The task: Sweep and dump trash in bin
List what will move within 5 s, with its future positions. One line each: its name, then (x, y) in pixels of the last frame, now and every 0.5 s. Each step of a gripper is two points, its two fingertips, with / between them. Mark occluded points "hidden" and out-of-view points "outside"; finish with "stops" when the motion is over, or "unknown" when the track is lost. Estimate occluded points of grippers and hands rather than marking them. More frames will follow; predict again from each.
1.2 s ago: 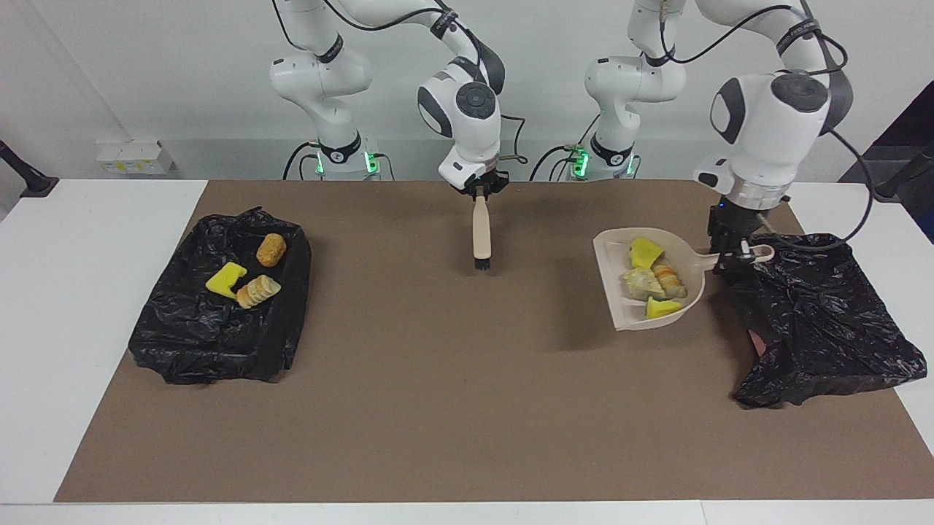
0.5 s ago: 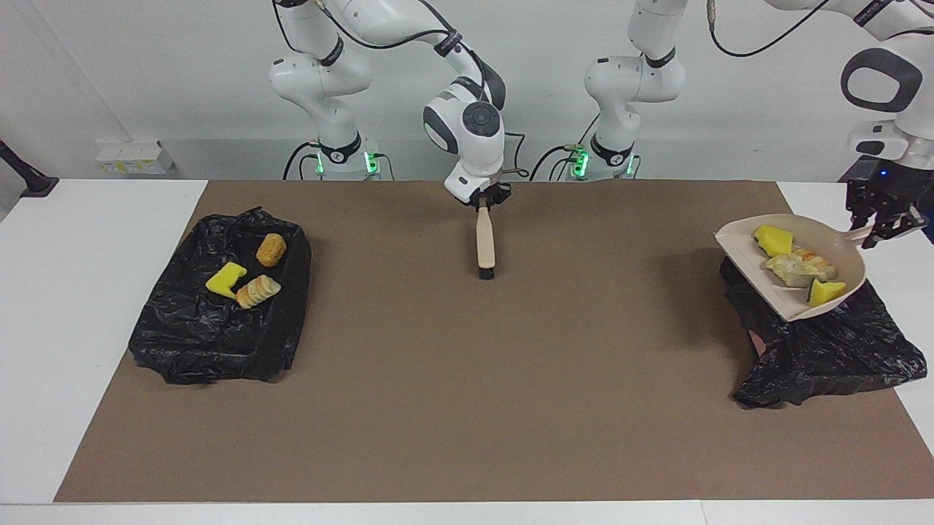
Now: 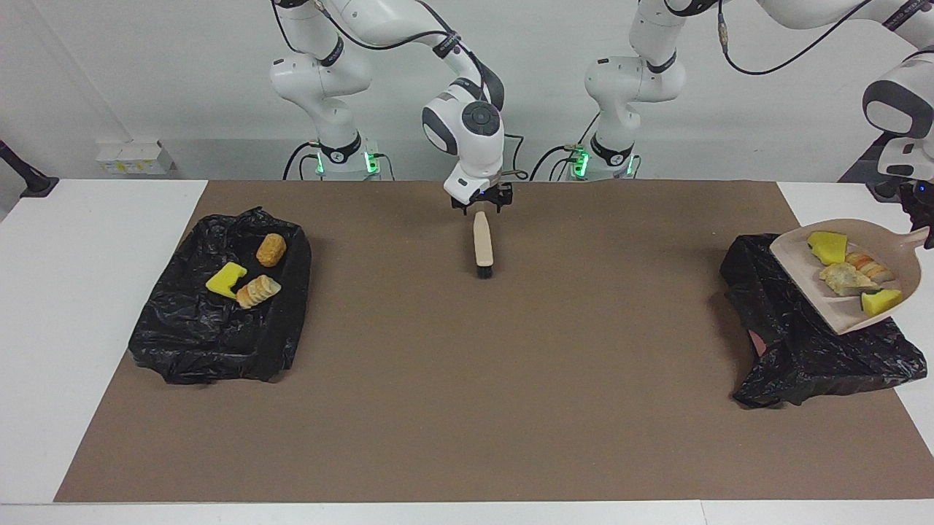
beige dustpan: (854, 271) (880, 267) (886, 243) (848, 240) (748, 272) (655, 305) (582, 339) (536, 353) (512, 358) (491, 358) (492, 357)
yellow and green sponge piece: (880, 300) (874, 300) (849, 300) stops
striped bread roll: (868, 267) (831, 281) stops
pale pastry piece: (845, 279) (822, 303) stops
robot's left gripper: (919, 233)/(932, 244) outside outside outside (797, 223)/(810, 233) (683, 244)/(698, 251) (580, 282)/(595, 285) (525, 296)/(540, 297) (500, 306)/(514, 307) (480, 309)/(494, 309) (472, 306)/(503, 306)
robot's right gripper: (467, 213)/(496, 211) (401, 265)/(441, 265) (286, 264)/(333, 263) (206, 216)/(258, 216) (202, 196)/(254, 193) (198, 184)/(251, 180) (192, 163)/(247, 160) stops

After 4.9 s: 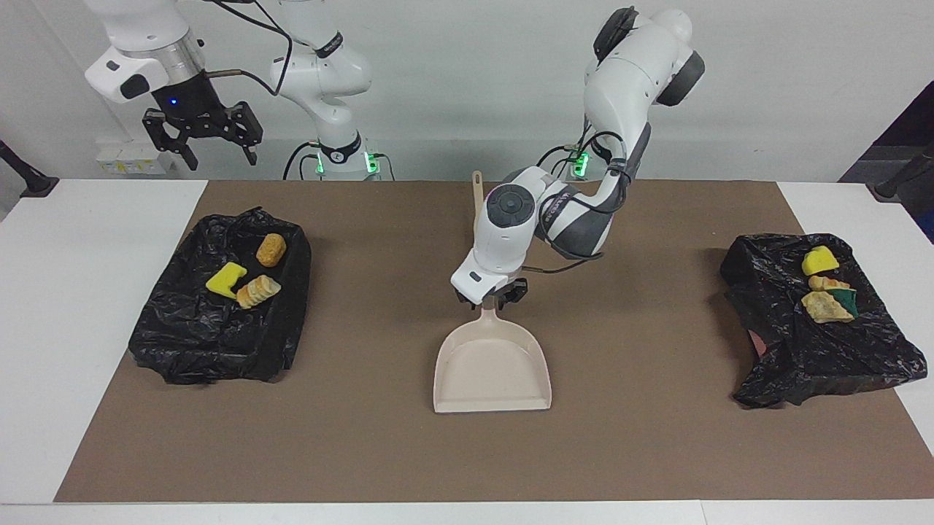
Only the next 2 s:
robot's left gripper: (476, 307)/(498, 307) (500, 292)/(544, 290) (601, 235)/(649, 234) (680, 163)/(732, 167) (708, 154)/(764, 158)

